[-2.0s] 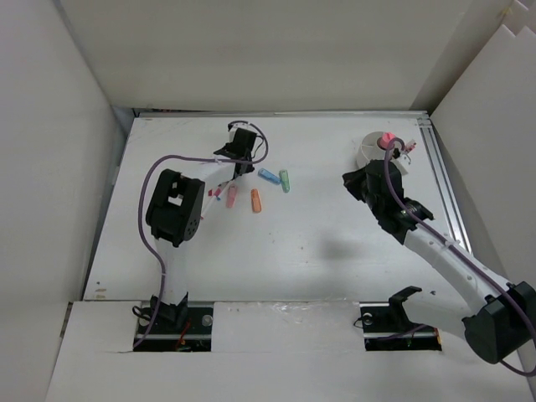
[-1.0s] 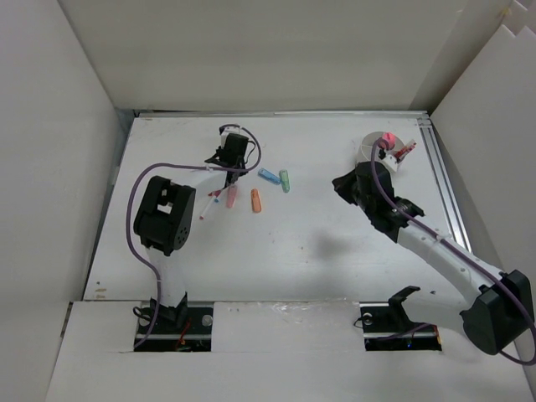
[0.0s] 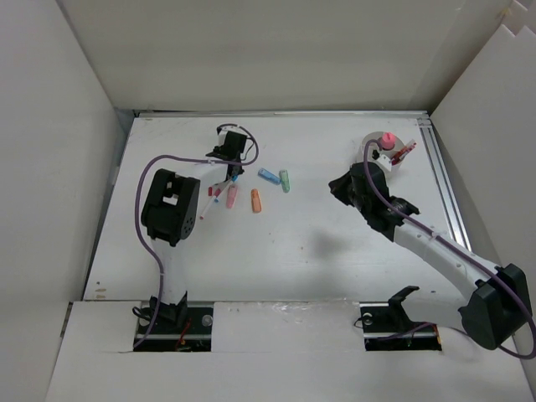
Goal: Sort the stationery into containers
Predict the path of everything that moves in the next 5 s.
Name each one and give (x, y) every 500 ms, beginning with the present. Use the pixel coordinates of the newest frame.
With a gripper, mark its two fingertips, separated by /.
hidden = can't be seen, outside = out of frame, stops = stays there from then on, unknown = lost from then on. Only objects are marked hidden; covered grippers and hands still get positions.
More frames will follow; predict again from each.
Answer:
red pen: hidden hidden (237, 177) (261, 186) (282, 191) (300, 181) (345, 167) (401, 155) (400, 157) hidden (405, 153)
pink highlighter: (231, 196) (234, 197) (241, 200) (241, 200) (241, 200) (241, 200) (241, 200) (241, 200) (241, 200) hidden hidden
white marker with blue cap: (226, 188) (232, 189) (245, 191) hidden hidden hidden hidden hidden hidden hidden hidden
robot's left gripper: (226, 170)/(232, 169) (231, 172)/(233, 171) (237, 169)/(240, 168) (266, 182)/(268, 182) (281, 189)/(283, 189) (281, 189)/(288, 192) (263, 181)/(278, 183) (250, 186)/(267, 186) (241, 187)/(259, 185) (254, 194)/(269, 194) (248, 203)/(264, 203)
robot's right gripper: (330, 183)/(330, 183) (330, 182)/(331, 183) (324, 179)/(329, 182) (295, 162)/(309, 171) (286, 173)/(299, 181) (286, 175)/(287, 176) (383, 133)/(384, 134) (431, 135)/(431, 137) (416, 139)/(420, 147) (407, 130)/(414, 145) (347, 164)/(351, 169)

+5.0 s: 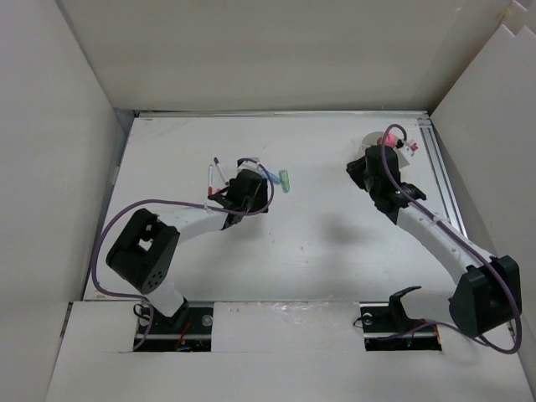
orange highlighter: hidden hidden hidden (281, 199) (284, 204) (289, 204) (315, 180) (357, 142) hidden hidden hidden
robot's left gripper: (248, 202)/(264, 203) (256, 209)/(267, 210) (257, 206)/(263, 206) (267, 206)/(274, 207) (281, 211)/(287, 213) (279, 211)/(290, 215) (273, 206)/(293, 212) stops
robot's right gripper: (350, 164)/(353, 168) (327, 171)/(332, 176) (317, 173)/(327, 181) (301, 180)/(315, 191) (286, 192)/(295, 198) (286, 196)/(288, 197) (330, 145)/(332, 147) (383, 108)/(385, 110) (386, 118)/(388, 120) (385, 125)/(387, 127) (379, 124)/(383, 127)

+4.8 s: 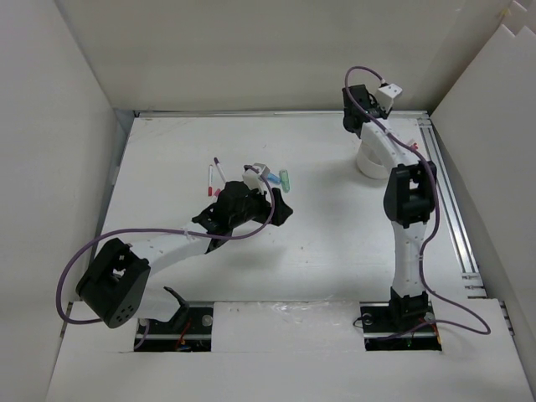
green highlighter: (285, 181) (285, 181) (285, 181) hidden hidden hidden (292, 187) (297, 196) (301, 195) (332, 142) hidden
robot's left gripper: (271, 203)/(292, 210) (263, 204)/(285, 208) (256, 204)/(275, 206) (275, 195)/(294, 196) (278, 188)/(293, 189) (282, 188)/(288, 188) (285, 196)/(291, 197) (294, 202)/(299, 204) (294, 202)/(302, 205) (277, 192)/(300, 200) (276, 200)/(281, 201)
robot's right gripper: (380, 125)/(383, 127) (371, 122)/(382, 129) (347, 139)/(347, 139) (339, 164)/(346, 171) (344, 176)/(352, 184) (339, 170)/(351, 183) (316, 179)/(330, 190) (297, 191)/(307, 197) (299, 190)/(301, 191) (336, 134)/(338, 136) (377, 125)/(379, 127)

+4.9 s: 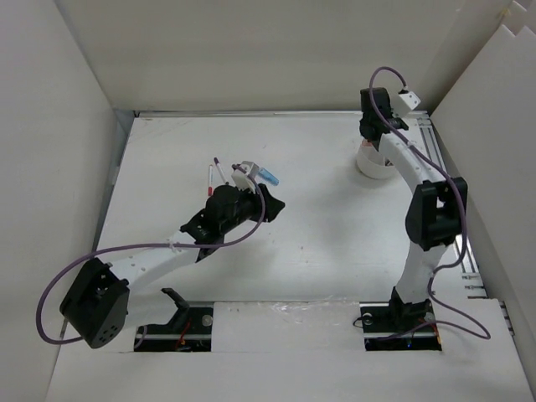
pink highlighter: hidden hidden hidden hidden hidden hidden hidden hidden (269, 206) (286, 202) (287, 206)
robot's left gripper: (274, 200)/(283, 202) (278, 202)/(280, 203) (266, 201)/(281, 203) (259, 198)/(277, 199) (246, 199)/(262, 198) (226, 198)/(245, 196) (233, 199)/(251, 200) (247, 199)/(253, 200) (267, 207)/(272, 208) (286, 198)/(291, 200) (288, 203)/(292, 205)
robot's right gripper: (374, 123)/(376, 125) (382, 129)/(384, 131) (380, 132)/(382, 134) (371, 127)/(380, 135) (348, 143)/(348, 143) (330, 180)/(330, 180) (326, 175)/(329, 177) (325, 174)/(330, 178) (314, 175)/(326, 185) (293, 190)/(307, 198) (291, 195)/(293, 197)

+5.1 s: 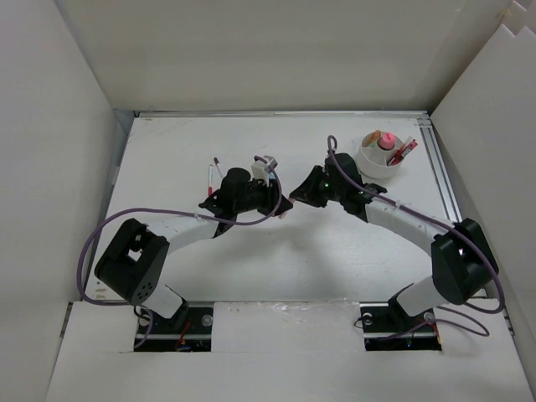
pink highlighter: (287, 207) (316, 169) (368, 129) (393, 133) (392, 135) (387, 137) hidden hidden (385, 137) stops
robot's left gripper: (288, 202)/(292, 204) (281, 194)/(299, 204) (281, 195)/(298, 205) (274, 195)/(294, 201) (271, 195)/(292, 201) (258, 197)/(281, 199) (252, 188)/(274, 186) (265, 184)/(284, 181) (266, 182)/(281, 178) (268, 180)/(277, 178) (277, 185)/(283, 185)
robot's right gripper: (290, 195)/(293, 197) (318, 161)/(319, 163) (411, 91)/(412, 94) (408, 123)/(410, 125) (407, 125)/(409, 127) (399, 122)/(406, 130) (376, 129)/(376, 129) (354, 155)/(360, 162) (349, 158)/(356, 164) (353, 161)/(359, 167) (346, 160)/(356, 170)

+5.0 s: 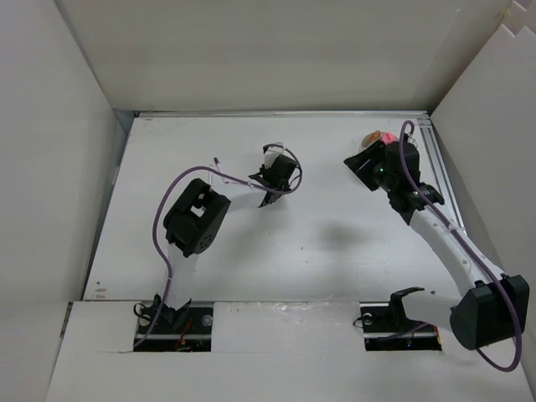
blue highlighter: hidden (294, 178) (306, 184) (310, 188) (319, 175) (366, 127) (397, 124) (399, 134) hidden hidden hidden
robot's left gripper: (277, 185)/(283, 185) (289, 188)/(294, 188) (301, 192)/(306, 193) (305, 193)/(309, 194) (297, 190)/(317, 195) (277, 189)/(300, 195) (275, 194)/(298, 202) (277, 194)/(299, 202) (277, 194)/(300, 202) (276, 193)/(299, 201) (255, 191)/(268, 192)
robot's right gripper: (346, 160)/(356, 170) (336, 161)/(348, 173) (313, 172)/(323, 182) (310, 181)/(313, 184) (314, 174)/(315, 176) (384, 112)/(385, 115) (415, 121)/(416, 123) (408, 127)/(409, 129) (404, 130)/(406, 132) (398, 124)/(405, 132) (365, 150)/(365, 150)

